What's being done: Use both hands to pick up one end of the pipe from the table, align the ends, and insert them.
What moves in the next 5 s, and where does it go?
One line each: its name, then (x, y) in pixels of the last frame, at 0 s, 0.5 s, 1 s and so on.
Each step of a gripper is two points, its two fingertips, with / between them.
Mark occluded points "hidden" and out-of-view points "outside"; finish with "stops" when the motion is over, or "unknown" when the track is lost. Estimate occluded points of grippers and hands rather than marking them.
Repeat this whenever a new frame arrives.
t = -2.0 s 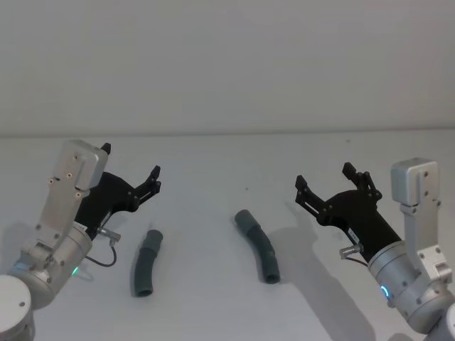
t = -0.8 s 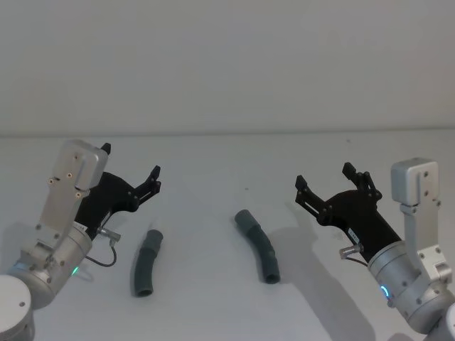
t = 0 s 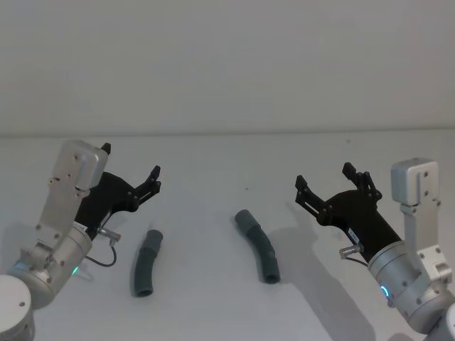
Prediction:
robot's left gripper: (110, 146)/(157, 169) (110, 146)/(157, 169) (110, 146)/(157, 169) (112, 137)/(158, 160) (115, 140)/(161, 159) (114, 165)/(161, 184) (121, 181)/(167, 201) (133, 200)/(178, 218) (132, 216)/(176, 236) (128, 223)/(172, 242) (131, 225)/(176, 239)

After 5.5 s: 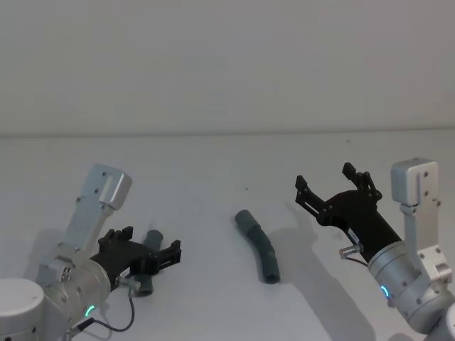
robot's left gripper: (132, 229)/(176, 244) (131, 234)/(175, 250) (130, 243)/(173, 257) (131, 243)/(174, 259) (134, 239)/(175, 258) (133, 244)/(175, 261) (133, 249)/(174, 265) (135, 252)/(172, 267) (136, 253)/(170, 267) (138, 255)/(169, 267) (140, 256)/(167, 267)

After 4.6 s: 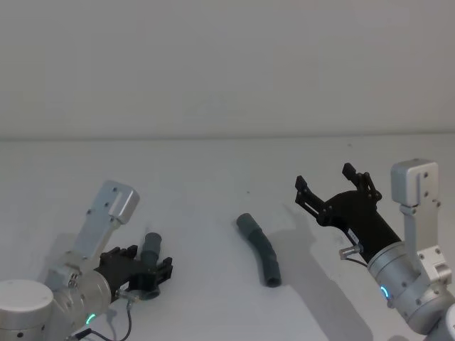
grey hose with white connector: (149, 261) (149, 261) (149, 261) (149, 261) (150, 261) (150, 261) (150, 260) (147, 254) (148, 243) (161, 211) (173, 178)
robot's left gripper: (138, 255)/(168, 267) (140, 256)/(167, 267) (142, 257)/(165, 266) (144, 258)/(163, 266) (146, 259)/(161, 265) (146, 259)/(161, 265) (146, 259)/(161, 265) (145, 257)/(160, 263) (143, 238)/(157, 244) (157, 193)/(168, 203) (174, 164)/(183, 176)

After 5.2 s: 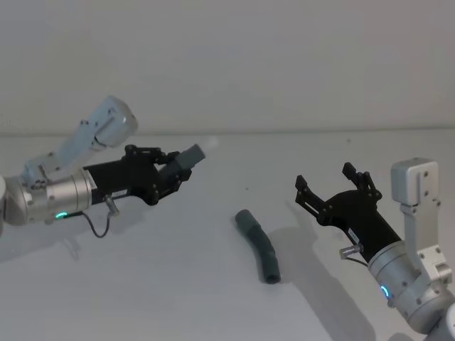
grey hose with white connector: (178, 166) (188, 165) (192, 170) (192, 174) (193, 177) stops
robot's left gripper: (181, 158)/(189, 172) (192, 155)/(196, 172) (195, 161)/(196, 179) (193, 167)/(193, 186) (197, 168)/(196, 186) (200, 168)/(200, 187) stops
robot's right gripper: (299, 178)/(345, 165) (299, 178)/(345, 165) (299, 178)/(345, 165) (299, 178)/(345, 165) (299, 178)/(345, 165) (299, 178)/(345, 165) (290, 187)/(334, 167) (269, 208)/(307, 180) (254, 228)/(288, 199) (242, 245)/(275, 216) (237, 256)/(269, 227)

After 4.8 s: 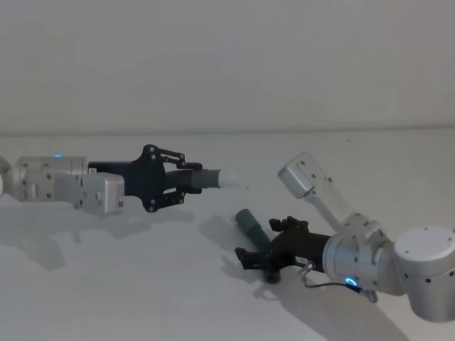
grey hose with socket end: (261, 245) (261, 245) (261, 245) (261, 245) (261, 246) (262, 247) (262, 247) (262, 247) (268, 244) (287, 232) (311, 216)
robot's right gripper: (238, 252)/(270, 223) (239, 257)/(270, 229) (241, 256)/(273, 229) (248, 250)/(267, 234) (255, 245)/(262, 239) (255, 245)/(262, 240) (255, 245)/(262, 240) (255, 245)/(262, 240) (259, 244)/(265, 238) (276, 234)/(282, 226) (302, 221)/(306, 212)

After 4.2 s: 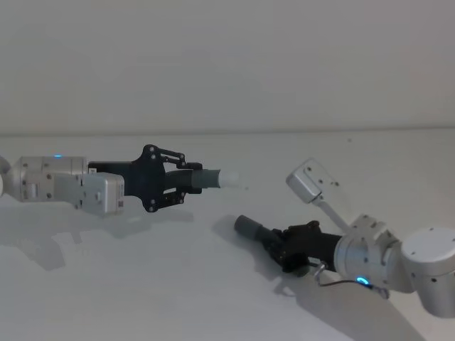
grey hose with socket end: (272, 242) (297, 225) (321, 209) (346, 193) (328, 187) (310, 181) (295, 179) (283, 180) (275, 179) (274, 178) (271, 180)
robot's right gripper: (265, 241)/(272, 235) (285, 228)/(290, 220) (314, 218)/(318, 208) (344, 198)/(346, 187) (337, 181)/(338, 169) (315, 183)/(316, 171) (294, 184)/(295, 172) (280, 184)/(281, 172) stops

